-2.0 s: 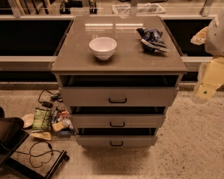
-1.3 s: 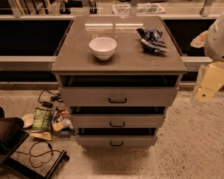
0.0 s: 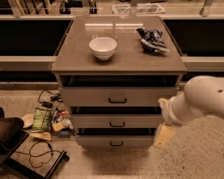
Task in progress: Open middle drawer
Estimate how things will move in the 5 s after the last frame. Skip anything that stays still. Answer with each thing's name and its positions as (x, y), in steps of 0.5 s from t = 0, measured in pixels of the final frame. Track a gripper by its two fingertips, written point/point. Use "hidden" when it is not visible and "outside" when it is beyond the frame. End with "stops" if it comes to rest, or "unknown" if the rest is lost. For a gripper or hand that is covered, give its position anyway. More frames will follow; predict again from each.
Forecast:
robot gripper: (157, 145)/(159, 101) (152, 150)/(154, 108) (149, 152)/(152, 109) (146, 153)/(149, 113) (144, 153)/(146, 116) (142, 153)/(144, 118) (141, 152)/(144, 119) (142, 149)/(144, 116) (140, 147)/(142, 115) (141, 145)/(142, 113) (141, 142)/(142, 112)

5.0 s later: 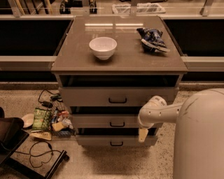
gray drawer with black handle: (117, 119) (117, 119) (117, 119) (117, 120) (117, 122) (117, 123) (117, 123) (117, 123) (117, 123) (117, 123) (117, 125)
robot gripper: (141, 142)/(142, 112) (141, 140)/(141, 111) (140, 138)/(141, 111) (140, 133)/(140, 116) (141, 131)/(141, 121) (142, 130)/(142, 123) (142, 130)/(142, 123) (142, 132)/(142, 123) (141, 139)/(142, 120) (141, 146)/(142, 120) (143, 146)/(143, 125)

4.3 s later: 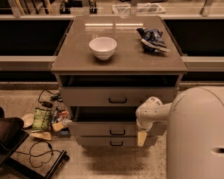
gray drawer with black handle: (117, 123) (117, 124) (117, 126) (117, 128) (118, 132) (118, 132) (118, 133) (118, 133) (118, 134) (118, 134) (118, 137)
robot gripper: (140, 146)/(141, 118) (142, 146)/(143, 123) (144, 146)/(144, 129) (145, 147)/(145, 134) (146, 151)/(146, 141) (146, 151)/(145, 142) (145, 152)/(145, 143) (145, 156)/(145, 142) (143, 162)/(145, 137) (144, 171)/(146, 139) (146, 172)/(147, 152)

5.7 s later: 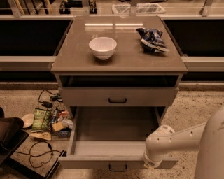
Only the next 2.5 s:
robot gripper: (148, 168)/(147, 158) (148, 173)/(148, 163) (148, 175)/(147, 165) (148, 177)/(147, 165) (146, 178)/(147, 161) (146, 178)/(147, 158)

